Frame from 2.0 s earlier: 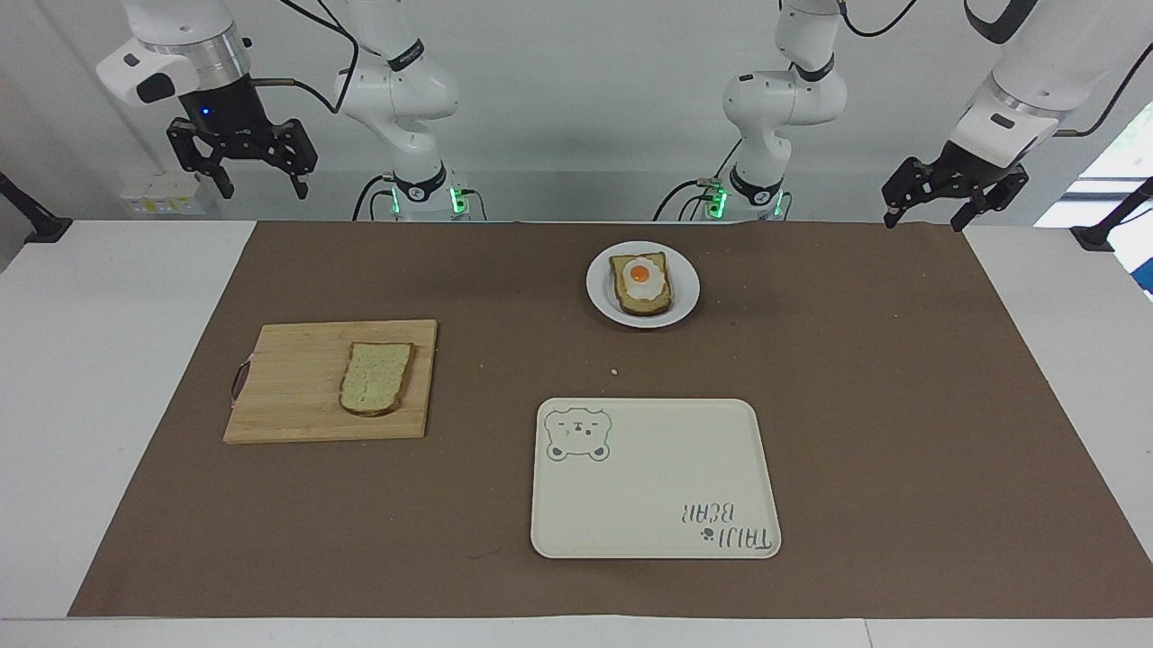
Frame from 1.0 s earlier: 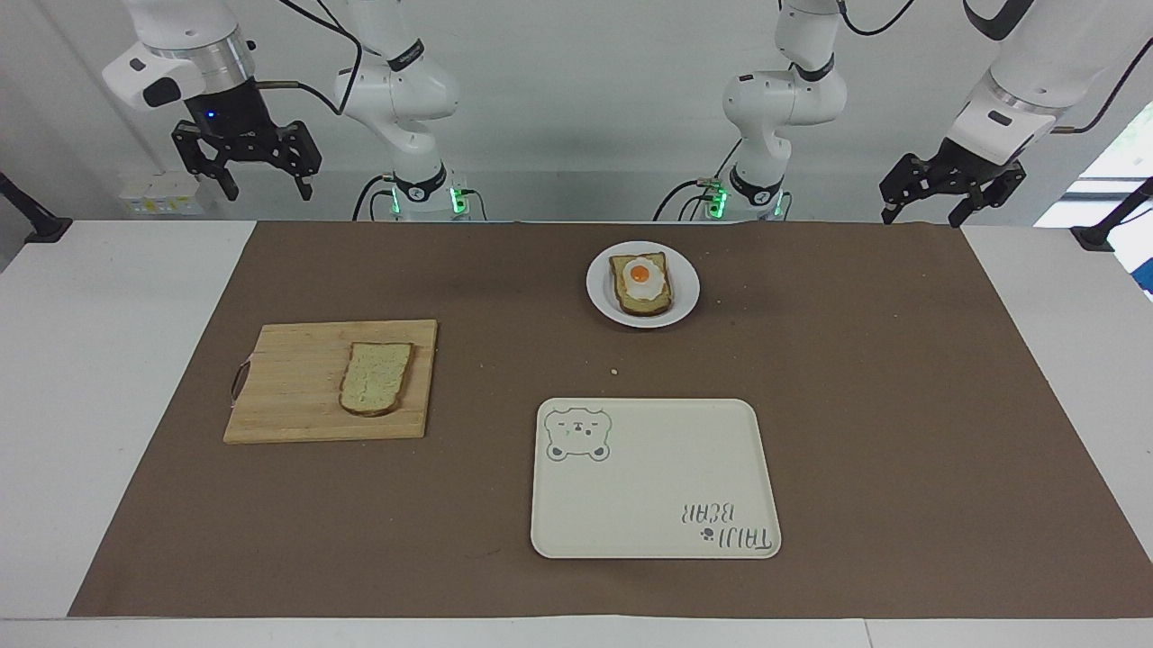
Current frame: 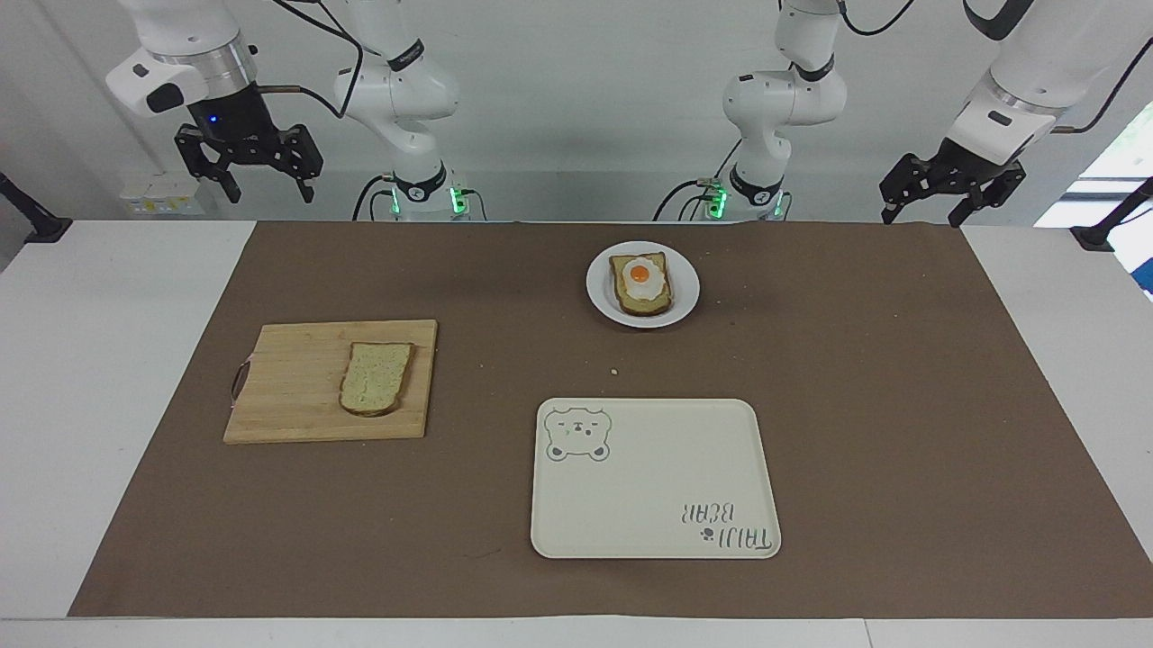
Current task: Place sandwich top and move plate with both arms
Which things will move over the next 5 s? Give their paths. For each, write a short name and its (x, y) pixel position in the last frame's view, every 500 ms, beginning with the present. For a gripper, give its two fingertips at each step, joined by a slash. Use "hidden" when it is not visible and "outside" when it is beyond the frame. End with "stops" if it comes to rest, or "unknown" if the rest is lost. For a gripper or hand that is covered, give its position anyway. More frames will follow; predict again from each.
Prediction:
robot's right gripper: (238, 198)/(307, 198) (239, 199)/(307, 199) (238, 200)/(307, 200) (238, 200)/(307, 200) (238, 200)/(307, 200) (241, 212)/(309, 211) (252, 257)/(318, 256) (276, 325)/(338, 321) (288, 370)/(344, 361) (302, 392)/(353, 381) (317, 394)/(365, 384)

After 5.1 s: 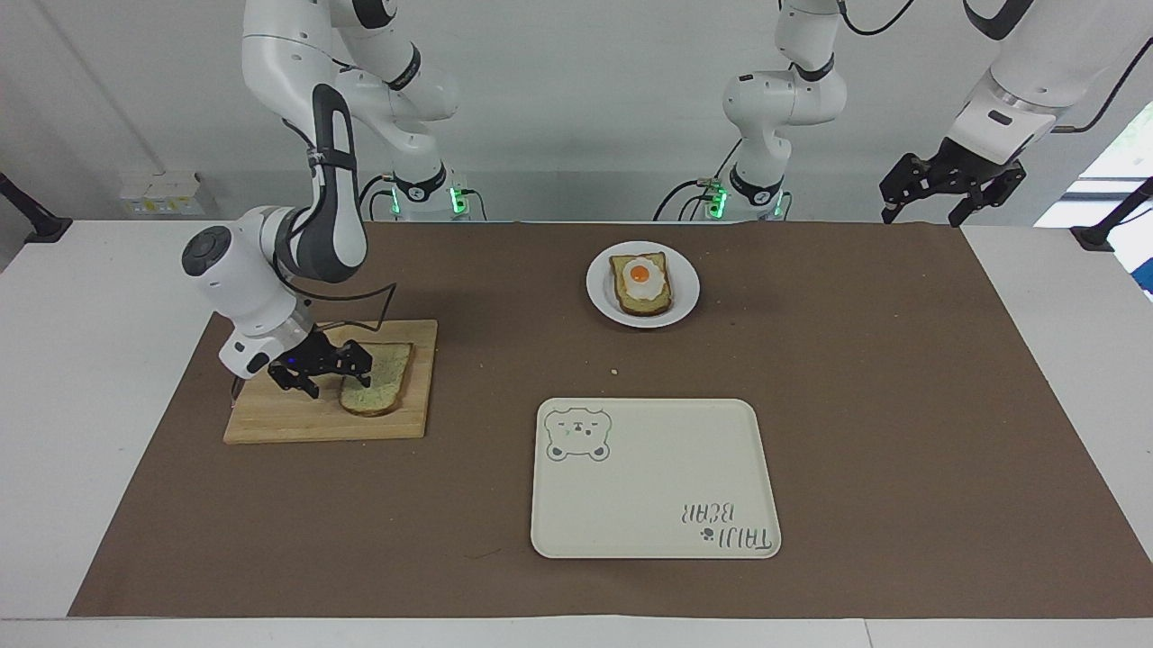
plain bread slice: (377, 378) (376, 378) (374, 379) (373, 380) (374, 379) (374, 364) (394, 335) (436, 308) (510, 287) (578, 274) (605, 273)
robot's right gripper: (318, 394)/(366, 383) (323, 392)/(366, 383) (342, 392)/(355, 389) (343, 391)/(352, 389) (345, 390)/(349, 389) (343, 375)/(348, 374) (354, 331)/(359, 329) (402, 315)/(406, 312) (480, 295)/(484, 293) (552, 280)/(557, 278) (599, 284)/(603, 282)

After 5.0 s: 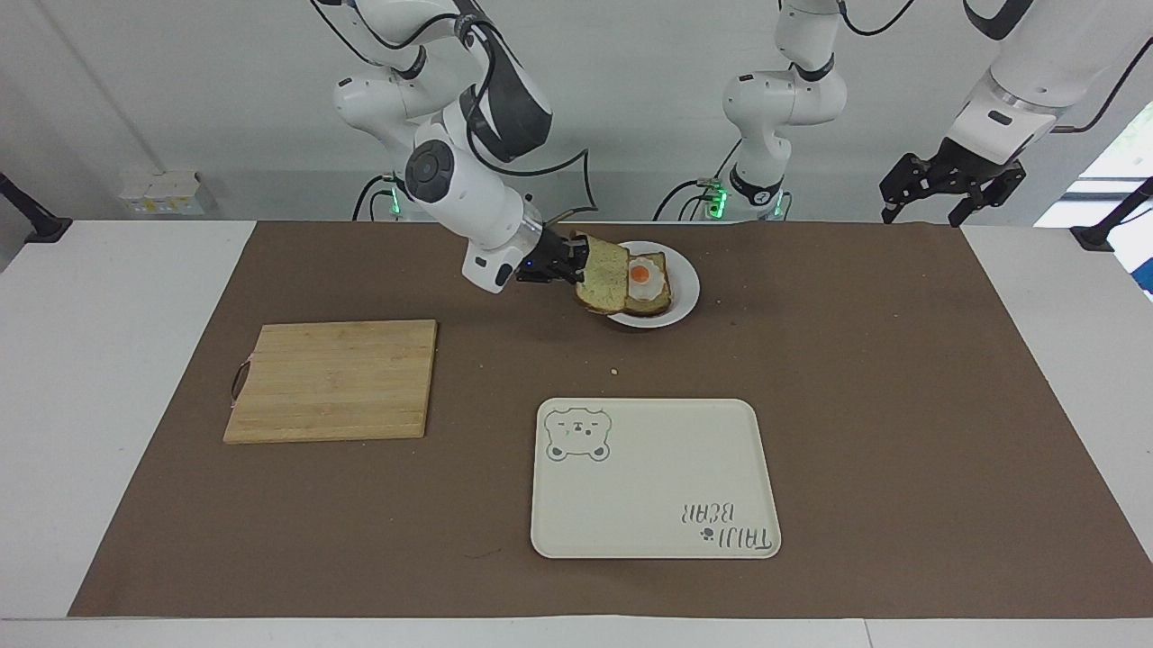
plain bread slice: (602, 274) (642, 272) (646, 273) (647, 274) (648, 282) stops
robot's left gripper: (890, 219)/(952, 221) (890, 219)/(952, 221) (890, 219)/(952, 221) (890, 219)/(952, 221) (888, 219)/(949, 221) (891, 219)/(953, 221) (889, 217)/(951, 220) (871, 222)/(931, 227) (830, 233)/(883, 246) (788, 269)/(831, 287) (733, 295)/(769, 317)
robot's right gripper: (595, 284)/(599, 282) (620, 274)/(624, 272) (626, 274)/(630, 272) (626, 278)/(630, 277) (623, 294)/(636, 289) (586, 311)/(630, 293) (517, 334)/(566, 319) (447, 311)/(502, 300) (355, 268)/(413, 263) (305, 242)/(364, 242) (277, 207)/(339, 207)

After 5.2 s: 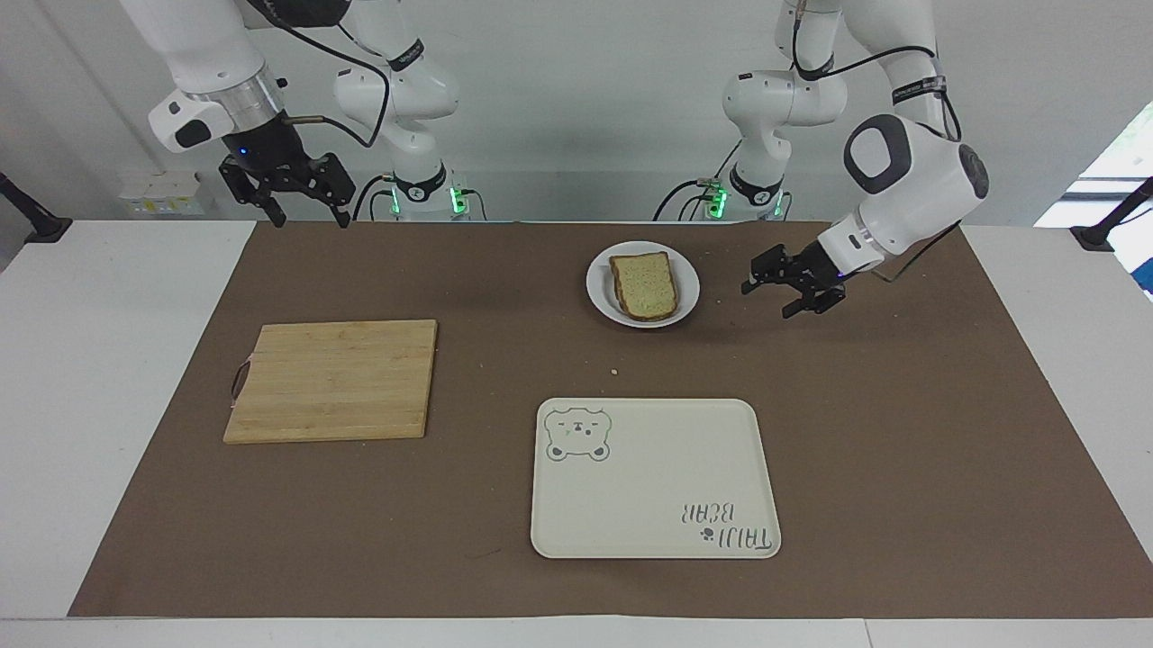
plain bread slice: (643, 284) (643, 284) (643, 284) (640, 284) (638, 283) (645, 291) (657, 304) (664, 359) (660, 429) (655, 455) (659, 463)
white round plate: (643, 284) (643, 284) (643, 284) (640, 284) (636, 283) (644, 291) (656, 304) (662, 358) (659, 427) (654, 452) (658, 459)
bread slice with fried egg: (641, 284) (641, 284) (641, 284) (638, 286) (636, 285) (643, 292) (655, 305) (661, 359) (657, 427) (652, 452) (656, 459)
robot's left gripper: (723, 292)/(757, 315) (703, 272)/(731, 295) (683, 264)/(704, 282) (677, 273)/(692, 285) (680, 278)/(682, 279) (682, 274)/(684, 275) (709, 297)/(709, 298) (728, 355)/(729, 356) (715, 423)/(716, 425) (710, 436)/(711, 437) (726, 435)/(743, 448)
robot's right gripper: (271, 189)/(334, 189) (266, 197)/(332, 196) (246, 198)/(316, 196) (248, 197)/(317, 196) (234, 187)/(305, 186) (239, 186)/(309, 185) stops

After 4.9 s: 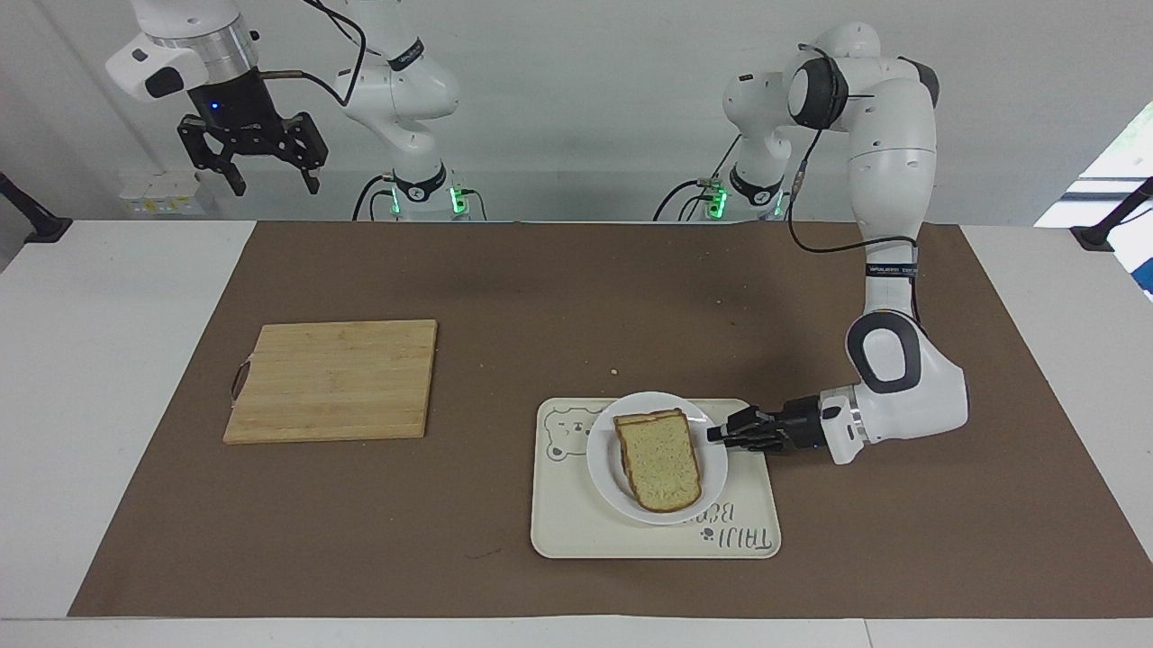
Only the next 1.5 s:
robot's left gripper: (716, 435)/(729, 446) (764, 415)/(797, 433) (830, 383)/(882, 389) (875, 287)/(936, 289)

